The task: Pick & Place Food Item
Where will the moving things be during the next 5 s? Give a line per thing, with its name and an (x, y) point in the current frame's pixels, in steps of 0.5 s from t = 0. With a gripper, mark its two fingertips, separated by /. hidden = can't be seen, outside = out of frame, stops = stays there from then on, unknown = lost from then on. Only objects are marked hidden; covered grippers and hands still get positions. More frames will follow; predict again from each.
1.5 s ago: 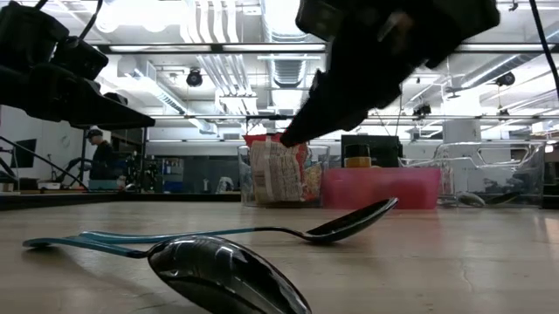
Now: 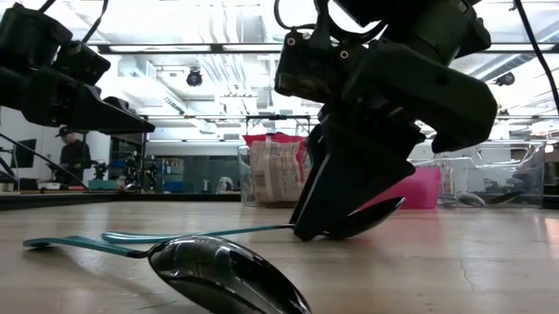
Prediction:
teal-handled metal spoon: (262, 227) (290, 222) (318, 216) (323, 215) (321, 214) (323, 211) (323, 211) (330, 185) (372, 110) (416, 88) (444, 119)
robot's right gripper: (298, 237)/(295, 230) (317, 241)/(312, 231) (354, 209)/(355, 198) (344, 206)/(340, 194) (341, 217)/(335, 213) (337, 217)/(337, 217) (337, 218)/(336, 218) (329, 189)/(328, 189) (352, 96)/(353, 97) (413, 84)/(415, 84) (439, 122)/(441, 122)

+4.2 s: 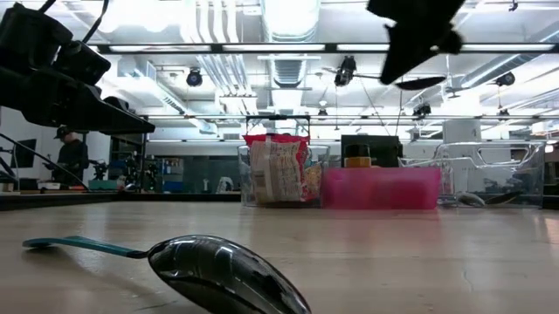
teal-handled metal spoon: (389, 80) (435, 93) (450, 137) (453, 152) (456, 167) (462, 182) (476, 197) stops
robot's right gripper: (381, 83)/(382, 84) (429, 98)/(431, 97) (446, 140)/(448, 140) (454, 168)/(456, 167) (460, 184)/(462, 183) (457, 186)/(459, 185) (453, 186)/(460, 183) (449, 173)/(457, 171) (417, 120)/(423, 122) (372, 75)/(375, 81) (329, 100)/(333, 107)

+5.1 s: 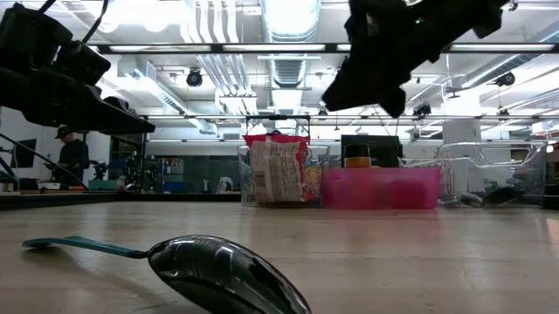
teal-handled metal spoon: (185, 270) (185, 270) (185, 270) (185, 270) (185, 270) (189, 268) (199, 265) (234, 257) (261, 248) (287, 239) (310, 231)
robot's right gripper: (323, 102)/(326, 109) (295, 108)/(297, 122) (224, 77)/(229, 101) (125, 125)/(151, 142) (97, 140)/(152, 163) (121, 176)/(166, 189) (123, 236)/(166, 241) (182, 272)/(210, 264) (271, 254)/(283, 246) (291, 254)/(301, 245) (295, 247)/(298, 245)

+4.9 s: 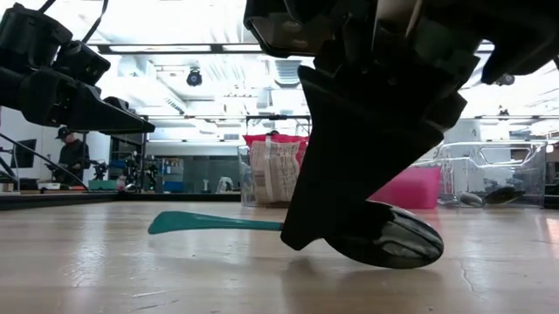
teal-handled metal spoon: (310, 231) (310, 232) (317, 231) (353, 224) (374, 219) (371, 207) (379, 167) (393, 114) (408, 61) (433, 92) (447, 136)
robot's right gripper: (295, 248)/(298, 245) (296, 248)/(299, 246) (300, 239)/(303, 237) (349, 234)/(350, 231) (390, 228)/(390, 228) (391, 226)/(391, 225) (371, 144)/(371, 144) (379, 42)/(379, 42) (405, 48)/(405, 48) (429, 99)/(429, 98) (442, 143)/(442, 143)

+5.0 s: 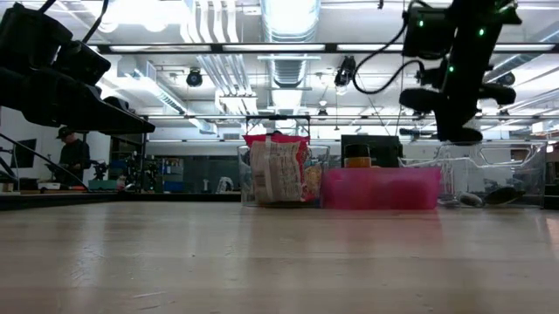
teal-handled metal spoon: (446, 134) (452, 165) (459, 173) (465, 187) (474, 197) stops
robot's right gripper: (441, 140)/(441, 140) (445, 172)/(446, 172) (453, 179)/(454, 179) (452, 181)/(455, 181) (449, 181)/(457, 181) (450, 180)/(457, 179) (429, 145)/(435, 145) (393, 107)/(393, 107) (366, 27)/(366, 27) (408, 3)/(408, 3) (457, 30)/(457, 30)

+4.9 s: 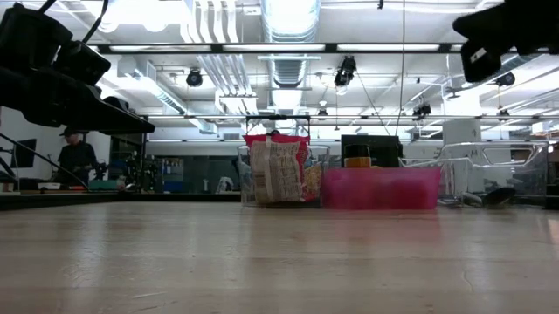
robot's right gripper: (452, 26)/(452, 26) (477, 34)/(476, 35) (478, 50)/(477, 50) stops

